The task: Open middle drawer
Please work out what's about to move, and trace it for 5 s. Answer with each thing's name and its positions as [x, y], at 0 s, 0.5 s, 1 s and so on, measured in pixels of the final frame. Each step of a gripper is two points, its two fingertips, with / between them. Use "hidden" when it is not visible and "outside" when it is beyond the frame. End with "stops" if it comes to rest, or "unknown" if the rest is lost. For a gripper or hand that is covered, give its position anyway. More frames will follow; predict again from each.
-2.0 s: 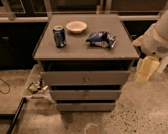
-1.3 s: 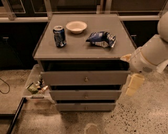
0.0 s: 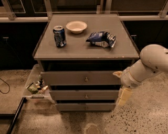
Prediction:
robot gripper: [113, 74]/[119, 106] [112, 77]/[118, 109] [111, 81]/[117, 113] [110, 83]/[117, 113] [110, 83]/[118, 113] [110, 84]/[117, 113] [108, 86]/[114, 114] [108, 86]/[113, 113] [107, 86]/[112, 112] [107, 86]/[111, 112] [104, 86]/[107, 111]

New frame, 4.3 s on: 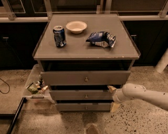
robot gripper: [107, 86]/[112, 112] [105, 86]/[109, 111] [102, 86]/[105, 110] [101, 85]/[103, 110] [100, 86]/[103, 110] [100, 86]/[102, 108] [101, 88]/[100, 102] [100, 90]/[100, 98] [100, 90]/[100, 98] [100, 90]/[99, 99] [100, 92]/[100, 101]

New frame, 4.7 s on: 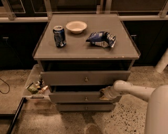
grey drawer with round knob: [85, 94] [86, 95] [86, 97] [86, 98] [86, 98] [86, 98] [86, 99] stops
robot gripper: [100, 90]/[99, 99] [100, 93]/[100, 102] [100, 96]/[100, 105] [101, 97]/[101, 107] [101, 97]/[101, 107] [101, 98]/[102, 109] [102, 100]/[102, 110] [103, 101]/[102, 111] [102, 101]/[102, 110] [103, 101]/[102, 110] [103, 102]/[103, 112]

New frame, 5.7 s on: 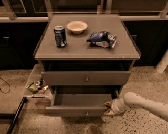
robot gripper: [104, 104]/[104, 113] [104, 104]/[104, 113] [103, 102]/[103, 112] [102, 103]/[104, 116] [103, 104]/[103, 114] [103, 105]/[103, 114] [103, 105]/[103, 114] [103, 106]/[103, 115] [104, 107]/[104, 118] [105, 108]/[105, 118] [105, 109]/[105, 118]

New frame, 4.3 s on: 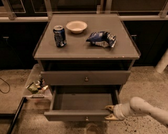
robot gripper: [105, 108]/[105, 118] [105, 108]/[105, 118] [105, 109]/[105, 119] [105, 109]/[105, 119] [105, 110]/[106, 122] [106, 110]/[106, 123] [107, 111]/[107, 122] [107, 113]/[107, 123] [107, 113]/[107, 123] [107, 112]/[108, 126] [108, 108]/[111, 133]

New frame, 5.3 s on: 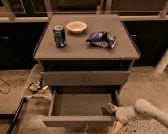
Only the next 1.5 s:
robot gripper: [107, 103]/[113, 133] [110, 96]/[116, 127] [113, 89]/[119, 122] [114, 85]/[122, 120]

